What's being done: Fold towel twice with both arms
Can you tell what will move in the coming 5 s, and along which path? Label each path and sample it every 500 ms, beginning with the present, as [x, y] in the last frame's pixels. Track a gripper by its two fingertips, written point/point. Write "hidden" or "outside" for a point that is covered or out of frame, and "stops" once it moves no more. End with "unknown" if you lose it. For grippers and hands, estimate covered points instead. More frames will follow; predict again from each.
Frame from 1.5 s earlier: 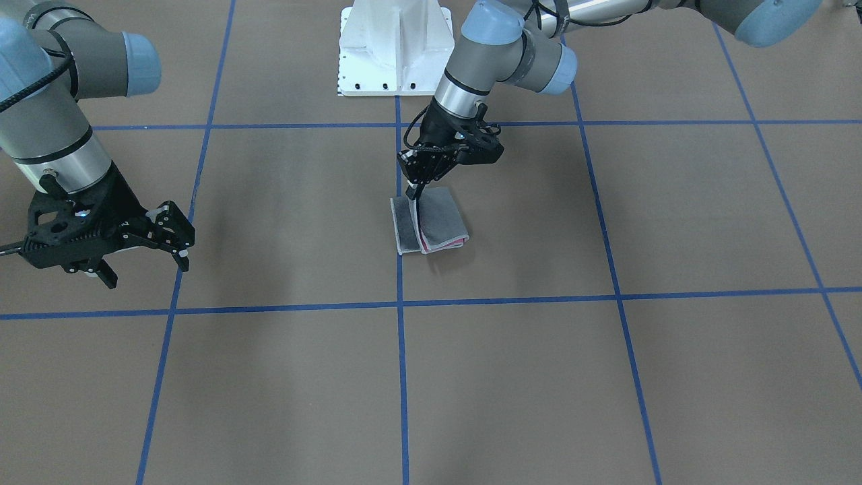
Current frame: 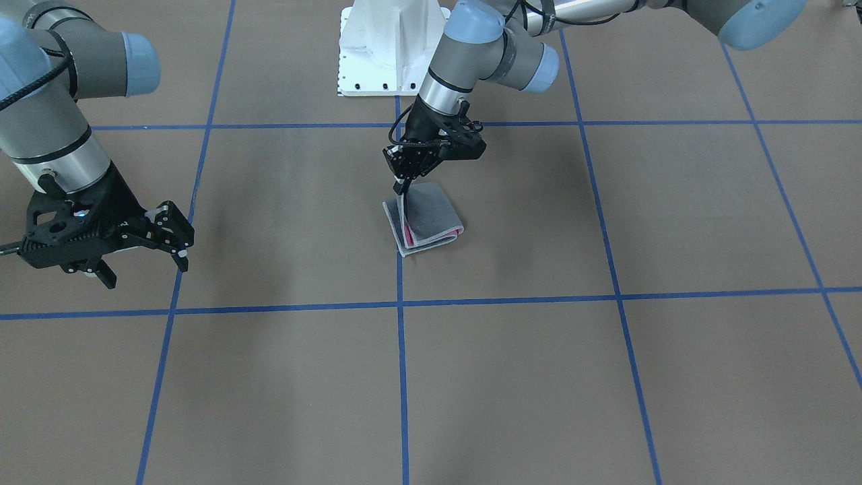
robot's left gripper: [397, 197]/[396, 197] [401, 203]/[387, 205] [414, 195]/[375, 197] [448, 173]/[401, 174] [574, 176]/[518, 175] [779, 197]/[711, 190] outside outside outside stops
robot's right gripper: [183, 268]/[118, 283] [184, 268]/[118, 283] [181, 269]/[115, 283] [137, 277]/[68, 288] [7, 273]/outside outside outside outside outside outside outside

